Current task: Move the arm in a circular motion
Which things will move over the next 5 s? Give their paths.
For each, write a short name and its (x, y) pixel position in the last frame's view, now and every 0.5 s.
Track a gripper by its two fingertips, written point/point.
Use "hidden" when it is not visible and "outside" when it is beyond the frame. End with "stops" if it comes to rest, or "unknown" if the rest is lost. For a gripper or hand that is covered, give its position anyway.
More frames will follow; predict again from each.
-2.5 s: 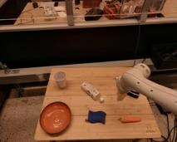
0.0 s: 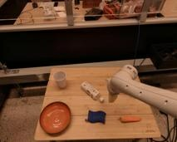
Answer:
robot's right gripper: (109, 102)/(105, 83) (110, 102)/(106, 83) (110, 102)/(106, 83) (108, 101)/(103, 83) (92, 99)/(84, 82) (84, 89)/(77, 73) (90, 77)/(84, 63) (105, 77)/(101, 63) (114, 86)/(110, 70) (117, 98)/(110, 80) (109, 104)/(101, 86)

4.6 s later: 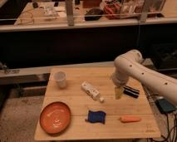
robot's right gripper: (117, 100)/(110, 82) (106, 105)/(97, 87) (93, 107)/(81, 90) (86, 99)/(74, 84) (84, 89)/(75, 75) (97, 83)/(90, 68) (109, 84)/(104, 69) (113, 94)/(109, 77) (112, 103)/(106, 85) (96, 107)/(88, 89) (86, 104)/(75, 88)

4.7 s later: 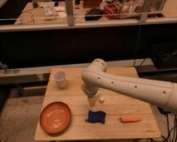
robot's right gripper: (90, 107)/(81, 90) (83, 100)/(72, 84) (80, 91)/(69, 77) (91, 84)/(83, 70) (106, 83)/(101, 68) (115, 93)/(111, 76) (112, 109)/(106, 90) (95, 113)/(85, 94) (79, 108)/(66, 92) (77, 93)/(65, 80) (86, 83)/(77, 69)

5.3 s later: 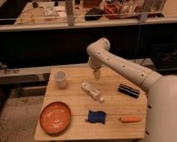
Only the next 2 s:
robot's right gripper: (96, 81)/(88, 67) (112, 84)/(106, 69) (121, 97)/(115, 80) (114, 107)/(106, 88) (95, 113)/(84, 94)

